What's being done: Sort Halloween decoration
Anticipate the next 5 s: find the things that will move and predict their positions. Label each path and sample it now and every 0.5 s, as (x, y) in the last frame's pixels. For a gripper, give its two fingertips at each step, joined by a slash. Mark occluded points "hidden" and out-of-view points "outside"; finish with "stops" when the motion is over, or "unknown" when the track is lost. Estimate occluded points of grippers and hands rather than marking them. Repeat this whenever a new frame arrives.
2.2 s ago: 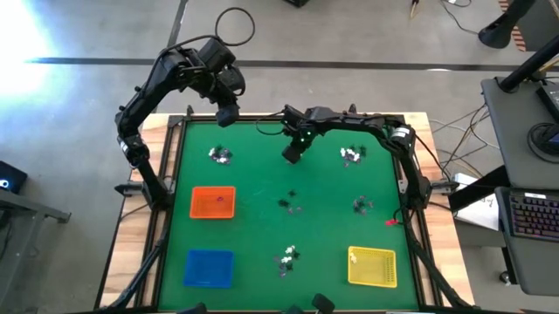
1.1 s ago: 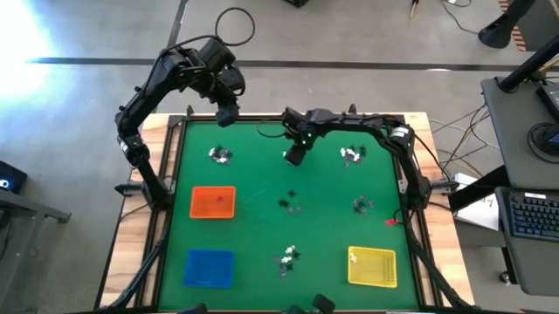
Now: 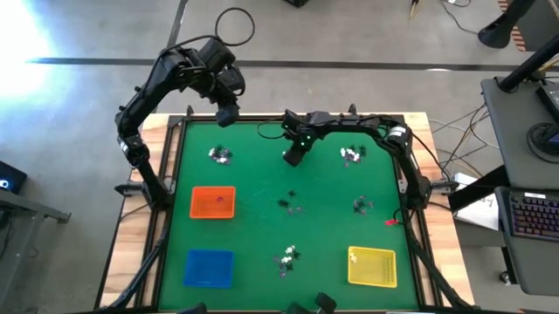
robot's right gripper: (299, 155)/(299, 154) (298, 147)/(298, 147) (318, 142)/(318, 141) (337, 171)/(337, 171) (343, 195)/(343, 195) (343, 203)/(347, 200) (344, 219)/(350, 217) (345, 222)/(350, 222) (341, 225)/(345, 224) (340, 226)/(341, 226) (346, 237)/(346, 236)

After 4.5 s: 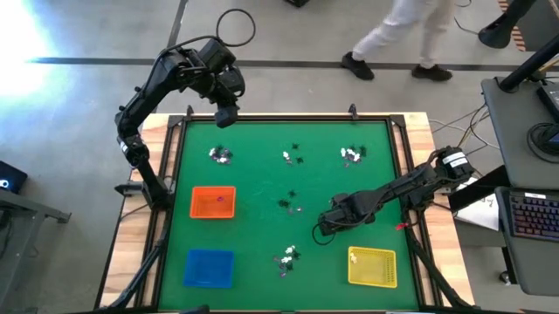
robot's left gripper: (236, 102)/(238, 109) (236, 102)/(238, 109) (236, 102)/(238, 109) (236, 102)/(238, 109) (239, 102)/(240, 108) (246, 102)/(248, 109) (244, 104)/(246, 111) (242, 106)/(244, 112) (246, 108)/(248, 115) (250, 113)/(252, 120) (249, 112)/(251, 120)
robot's right gripper: (340, 226)/(341, 226) (346, 237)/(346, 236) (366, 269)/(366, 269) (369, 265)/(376, 263) (364, 237)/(372, 236) (352, 194)/(360, 192) (358, 157)/(365, 154) (358, 141)/(364, 137) (359, 137)/(365, 133) (354, 145)/(360, 141) (357, 155)/(363, 151)

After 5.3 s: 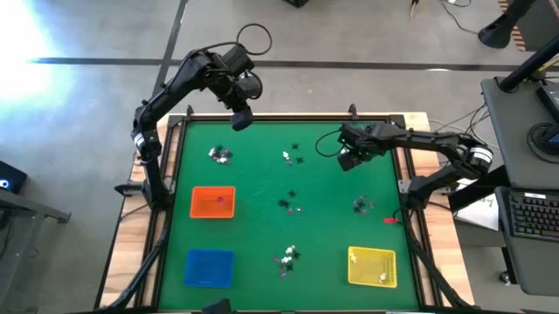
small purple decoration: hidden hidden hidden hidden hidden hidden (346, 165) (339, 159) (331, 151) (322, 144) (318, 143)
robot's left gripper: (248, 112)/(251, 120) (248, 112)/(251, 120) (248, 112)/(251, 120) (248, 112)/(251, 120) (248, 112)/(251, 120) (248, 112)/(251, 120) (249, 112)/(251, 120) (265, 121)/(265, 128) (282, 130)/(280, 135) (298, 137)/(295, 141) (309, 139)/(306, 143)
robot's right gripper: (356, 158)/(362, 155) (358, 158)/(363, 156) (356, 160)/(360, 158) (358, 159)/(361, 158) (361, 160)/(362, 160) (363, 160)/(364, 160) (358, 157)/(358, 157) (338, 151)/(338, 151) (325, 146)/(325, 146) (322, 146)/(322, 146) (321, 142)/(321, 142)

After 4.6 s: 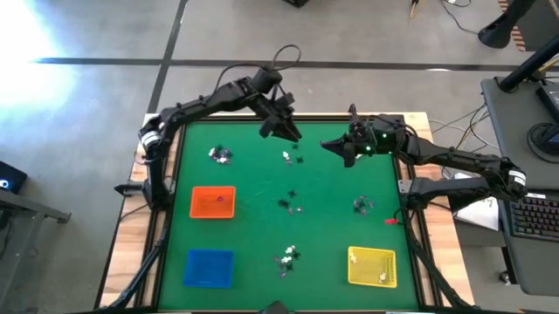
robot's left gripper: (301, 138)/(298, 141) (310, 139)/(308, 143) (313, 140)/(311, 144) (314, 141)/(313, 145) (319, 146)/(317, 149) stops

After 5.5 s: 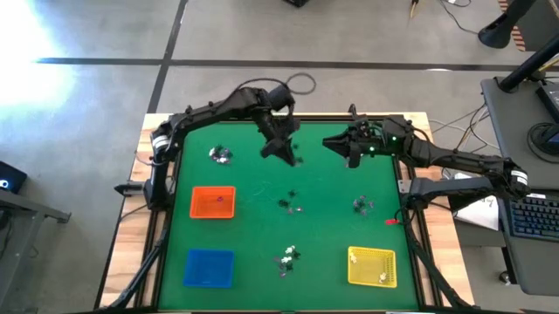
small purple decoration: (294, 165) (273, 192) (253, 200) hidden hidden hidden hidden hidden hidden (230, 204) (230, 204)
robot's left gripper: (293, 165)/(293, 165) (271, 192)/(271, 192) (254, 199)/(253, 200) (228, 199)/(228, 199) (219, 201)/(219, 202) (221, 204)/(222, 205) (220, 197)/(221, 198) (220, 195)/(222, 199) (224, 195)/(226, 201) (248, 170)/(249, 177) (266, 174)/(265, 181)

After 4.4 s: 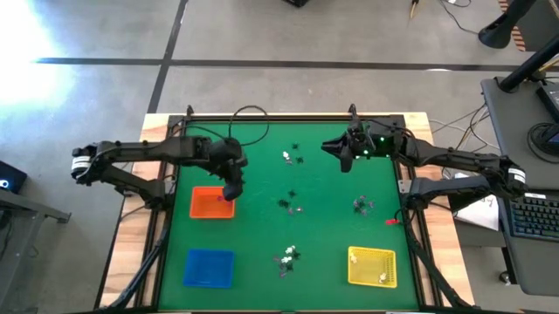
robot's left gripper: (244, 175)/(246, 181) (263, 173)/(263, 180) (269, 182)/(268, 188) (276, 192)/(274, 198) (280, 191)/(278, 197) (279, 196)/(278, 202) (281, 199)/(279, 205) stops

